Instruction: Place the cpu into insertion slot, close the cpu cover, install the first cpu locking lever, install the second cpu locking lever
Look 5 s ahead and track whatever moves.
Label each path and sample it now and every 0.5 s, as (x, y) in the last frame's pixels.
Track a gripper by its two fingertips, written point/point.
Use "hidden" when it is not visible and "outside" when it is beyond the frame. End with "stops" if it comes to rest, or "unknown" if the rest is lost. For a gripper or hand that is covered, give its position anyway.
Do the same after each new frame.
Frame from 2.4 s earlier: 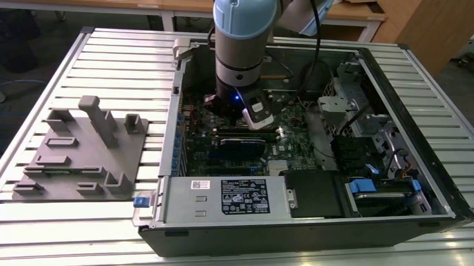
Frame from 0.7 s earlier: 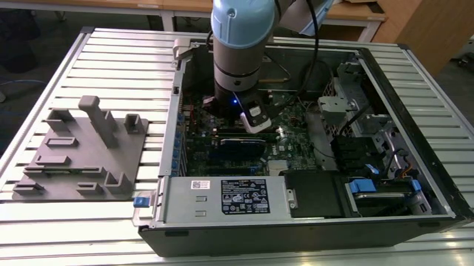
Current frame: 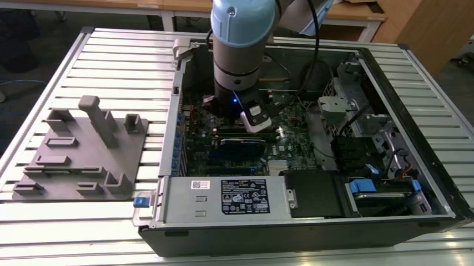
gripper: (232, 126)/(232, 126) (232, 122)/(232, 122) (233, 117)/(233, 117) (234, 114)/(233, 114) (234, 114)/(234, 114) (237, 115)/(237, 115) (239, 117)/(239, 117) (240, 119)/(240, 119) stops

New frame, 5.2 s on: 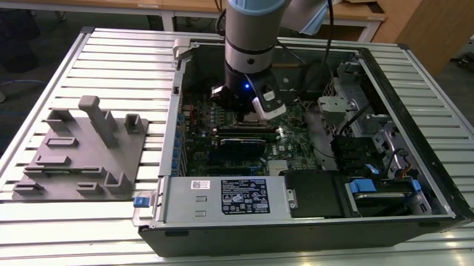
gripper: (241, 122)/(241, 122) (240, 124)/(240, 124) (238, 126)/(238, 126) (236, 127)/(236, 127) (235, 128)/(235, 128) stops

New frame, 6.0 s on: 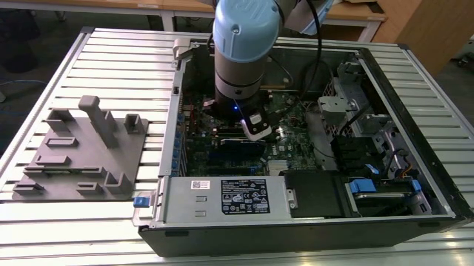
gripper: (232, 127)/(232, 127) (233, 127)/(233, 127) (234, 127)/(234, 127) (234, 127)/(234, 127) (234, 127)/(234, 127) (234, 127)/(234, 127) (234, 126)/(234, 126) (235, 122)/(235, 122) (236, 118)/(236, 118) (237, 115)/(236, 115) (237, 113)/(237, 113)

